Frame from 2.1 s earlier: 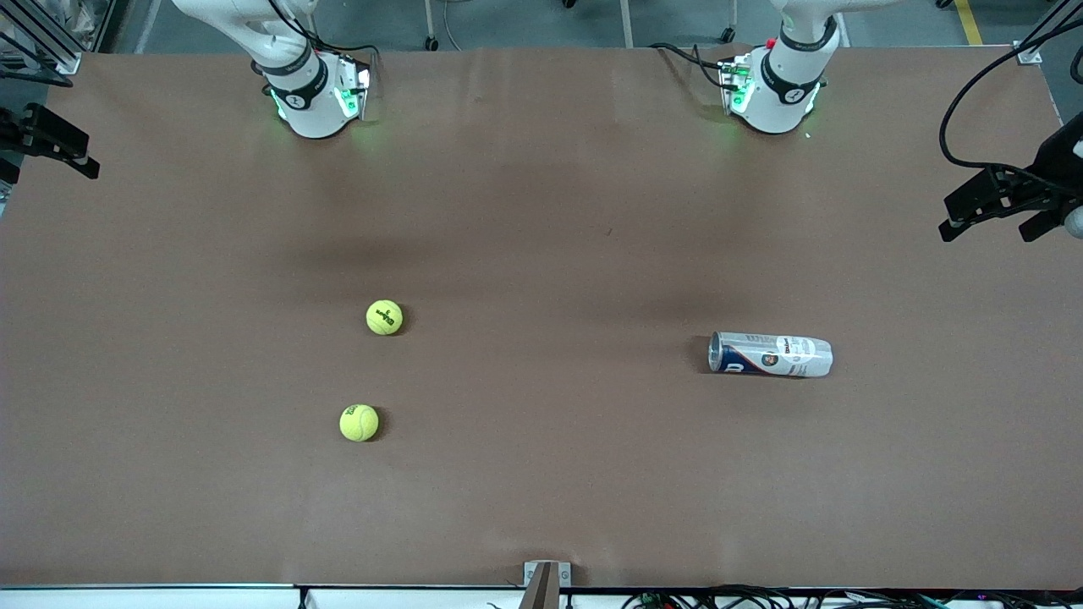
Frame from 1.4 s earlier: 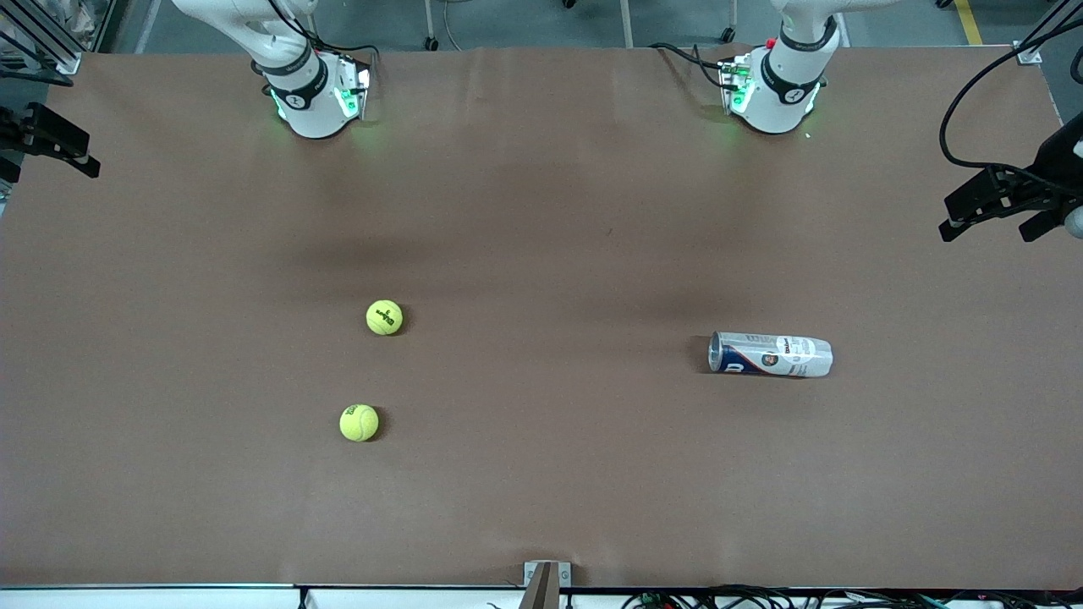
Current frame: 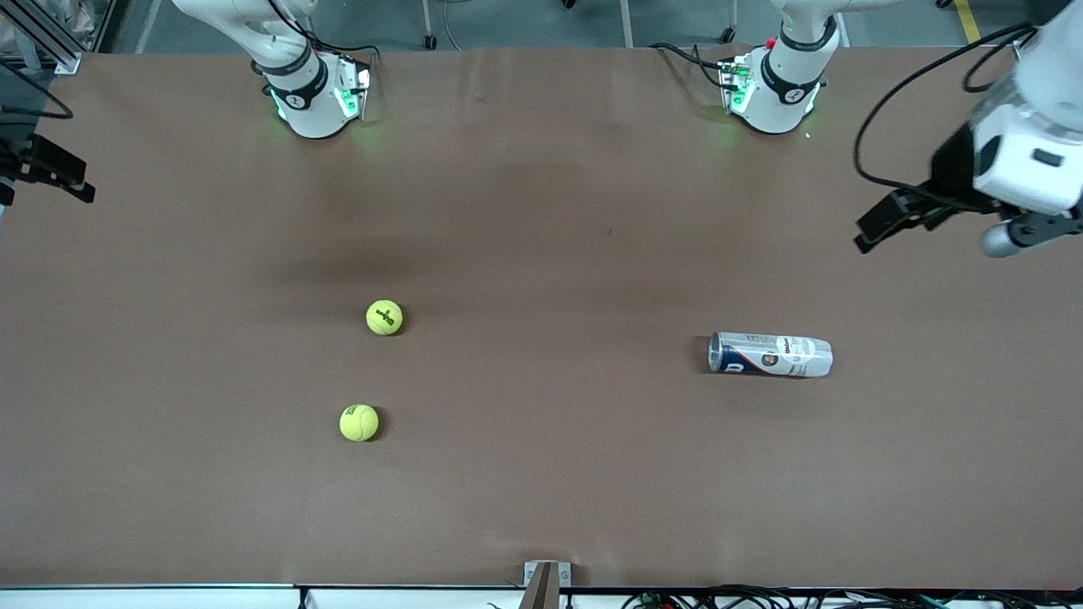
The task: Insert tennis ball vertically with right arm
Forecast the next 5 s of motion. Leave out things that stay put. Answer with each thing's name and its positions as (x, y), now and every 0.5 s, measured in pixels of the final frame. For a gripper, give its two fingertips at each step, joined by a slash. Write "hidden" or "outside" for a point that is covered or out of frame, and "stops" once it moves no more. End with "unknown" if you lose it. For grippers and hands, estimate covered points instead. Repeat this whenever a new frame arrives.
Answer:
robot's left gripper: (860, 247)/(919, 226) (781, 278)/(817, 232) (769, 327)/(782, 273) (785, 351)/(784, 301) (810, 363)/(805, 316) (803, 376)/(800, 331) (793, 378)/(791, 334) (797, 378)/(796, 334) (792, 378)/(791, 335) (787, 376)/(787, 339) (788, 375)/(788, 344)
robot's right gripper: (15, 200)/(91, 197) (19, 247)/(95, 246) (43, 279)/(115, 277) (109, 291)/(170, 298) (186, 299)/(240, 316) (246, 300)/(298, 319) (282, 300)/(330, 319) (303, 303)/(348, 320) (322, 306)/(365, 323) stops

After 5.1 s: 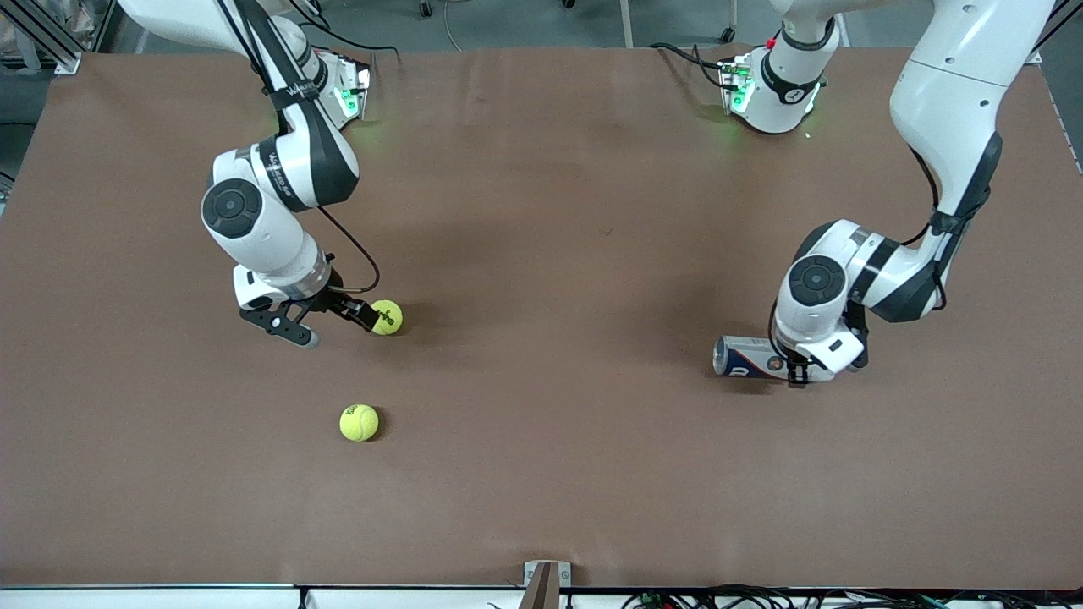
yellow tennis ball with black logo: (384, 316) (384, 316) (384, 316) (384, 316) (384, 316) (383, 316) (385, 316) (395, 318) (434, 314) (479, 310) (509, 307)
clear tennis ball can: (773, 359) (777, 374) (731, 377) (711, 368) (690, 360) (675, 359) (644, 357) (618, 349) (592, 340) (565, 332) (550, 331)
robot's left gripper: (793, 378)/(792, 347) (798, 393)/(792, 360) (750, 399)/(746, 365) (724, 390)/(720, 355) (710, 383)/(705, 348) (704, 385)/(701, 348) (663, 386)/(658, 348) (632, 381)/(629, 344) (594, 367)/(596, 331) (556, 362)/(558, 327) (545, 364)/(545, 329)
robot's right gripper: (326, 308)/(368, 326) (327, 308)/(368, 326) (329, 308)/(371, 326) (356, 310)/(394, 327) (361, 309)/(397, 326) (368, 311)/(393, 323) (370, 309)/(395, 324) (380, 311)/(405, 330) (419, 301)/(442, 325) (468, 299)/(489, 326) (501, 291)/(520, 321)

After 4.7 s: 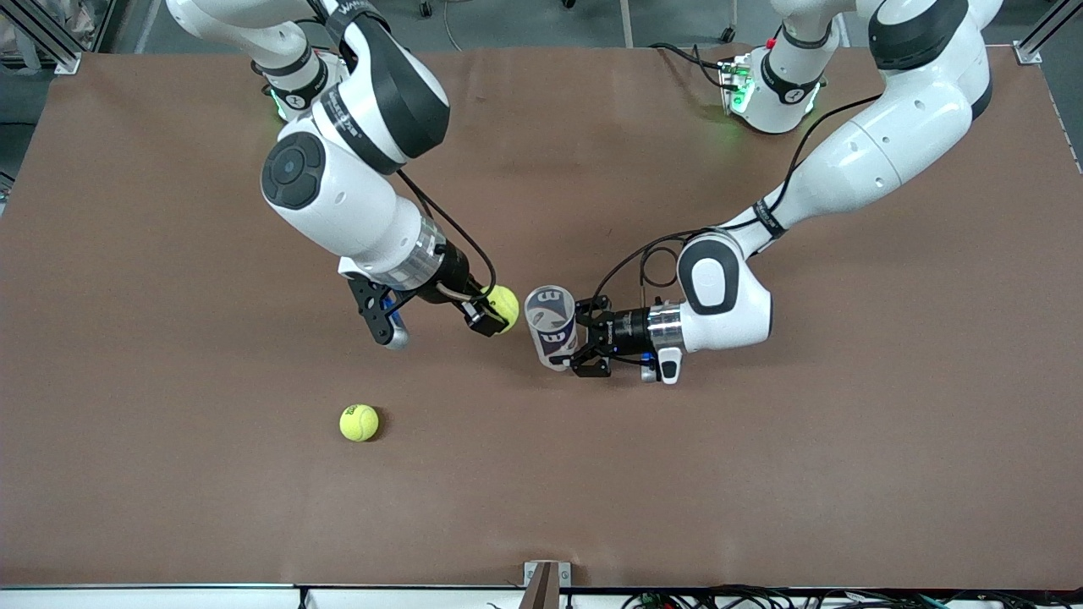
yellow tennis ball with black logo: (498, 308) (517, 307) (536, 306) (538, 309) (538, 333) (540, 350) stops
robot's right gripper: (485, 296)/(504, 325) (514, 289)/(533, 318) (526, 294)/(545, 322) (524, 298)/(543, 326) (518, 295)/(545, 336) (480, 312)/(510, 354) (342, 353)/(380, 386) (302, 384)/(344, 407) (313, 416)/(353, 436) (327, 416)/(366, 435) (333, 412)/(371, 430)

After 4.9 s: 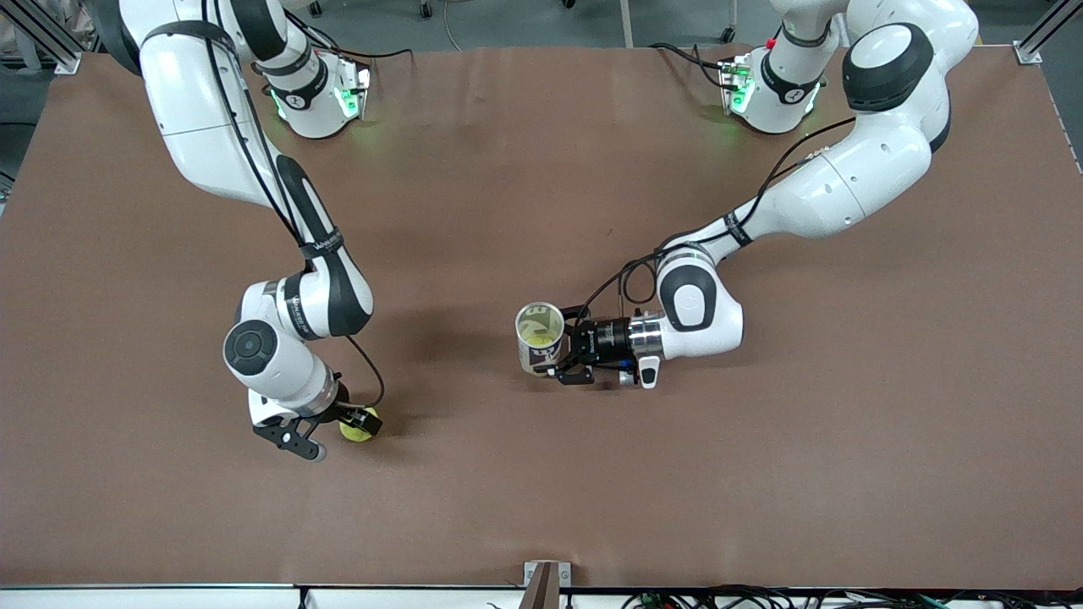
yellow tennis ball: (357, 423) (357, 423) (371, 415) (435, 366) (499, 317) (531, 299) (536, 313) (537, 324) (538, 330) stops
robot's right gripper: (332, 412)/(371, 430) (341, 417)/(369, 429) (356, 409)/(382, 423) (417, 353)/(443, 374) (489, 299)/(512, 326) (519, 281)/(543, 308) (525, 302)/(547, 328) (511, 302)/(543, 341) (472, 322)/(504, 362) (325, 340)/(371, 368) (179, 325)/(238, 334)

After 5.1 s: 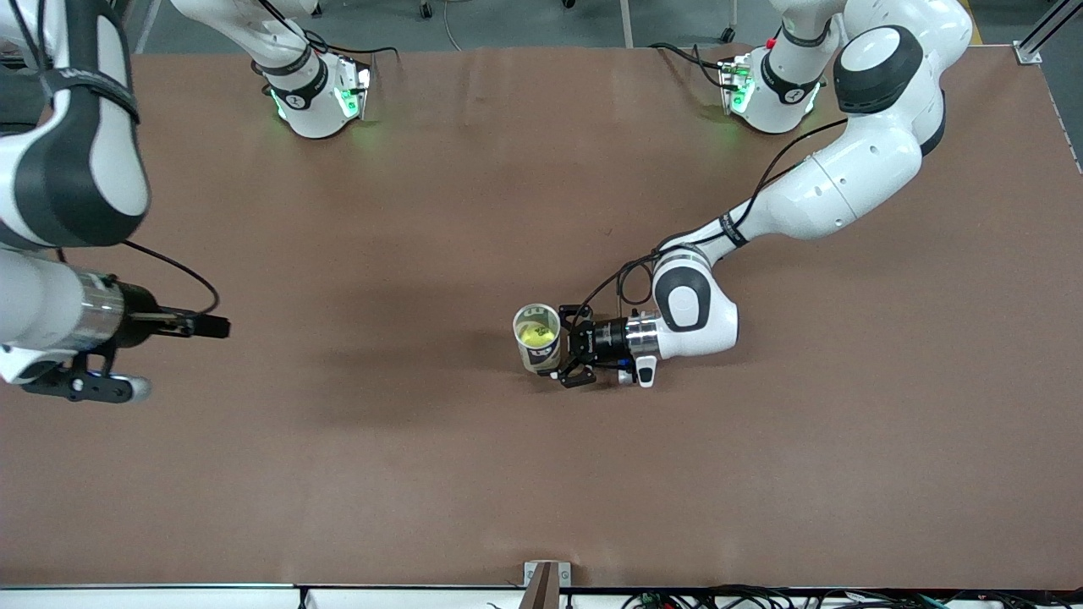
robot's left gripper: (537, 372)/(537, 328) (542, 378)/(540, 334) (549, 380)/(546, 335) (571, 383)/(567, 338) (612, 391)/(606, 345) (675, 398)/(673, 356) (733, 384)/(747, 349) (790, 368)/(816, 337) (855, 353)/(893, 331) (905, 320)/(960, 313) (941, 277)/(1005, 272)
robot's right gripper: (169, 323)/(229, 330) (89, 317)/(150, 316) (84, 316)/(147, 315) (69, 291)/(136, 289) (64, 268)/(134, 267) (63, 237)/(132, 236) (42, 203)/(114, 202) (43, 196)/(115, 195) (40, 191)/(112, 190) (28, 176)/(101, 176) (30, 177)/(103, 176)

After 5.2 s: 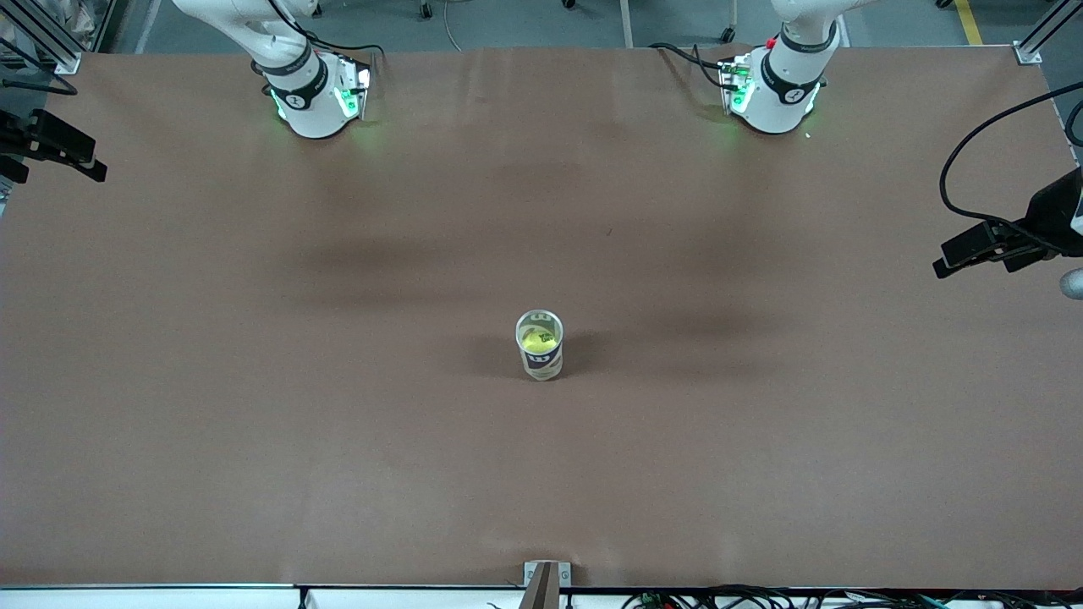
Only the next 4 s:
robot's left gripper: (939, 272)/(1002, 267) (952, 272)/(1018, 266) (949, 264)/(1017, 260) (943, 255)/(1012, 250) (942, 255)/(1012, 250) (951, 254)/(1022, 249) (950, 255)/(1020, 250) (952, 247)/(1024, 247) (944, 237)/(1015, 235)

